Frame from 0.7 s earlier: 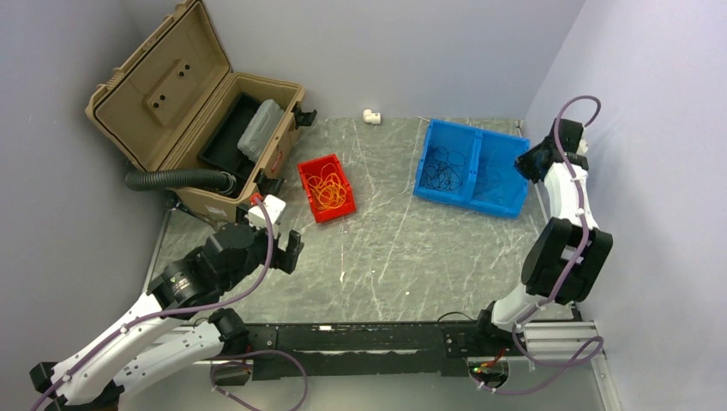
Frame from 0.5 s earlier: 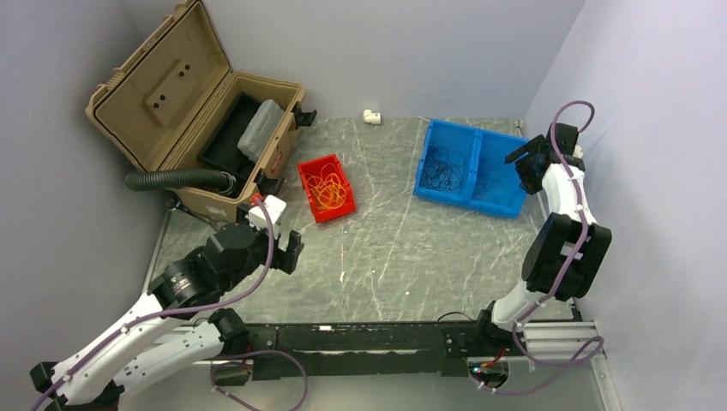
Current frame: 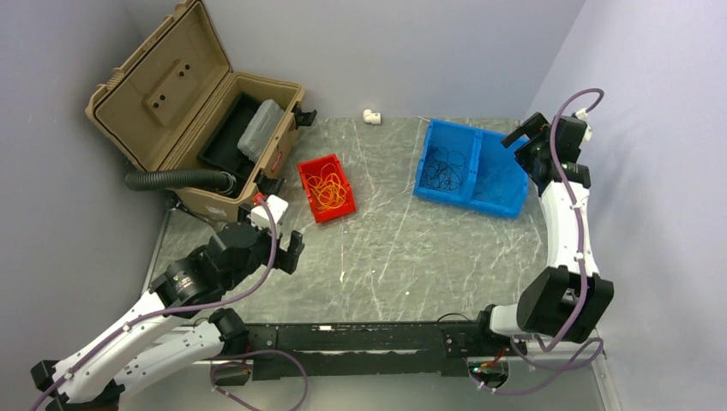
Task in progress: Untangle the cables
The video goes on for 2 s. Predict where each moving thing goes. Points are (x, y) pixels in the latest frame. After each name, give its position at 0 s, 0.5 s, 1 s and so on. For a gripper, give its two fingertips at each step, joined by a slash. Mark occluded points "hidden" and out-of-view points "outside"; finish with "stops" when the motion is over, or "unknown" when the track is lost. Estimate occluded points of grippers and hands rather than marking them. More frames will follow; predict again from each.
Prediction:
robot's right gripper: (503, 140)/(525, 166) (462, 176)/(489, 195) (437, 212)/(462, 221) (444, 217)/(472, 220) (446, 219)/(475, 221)

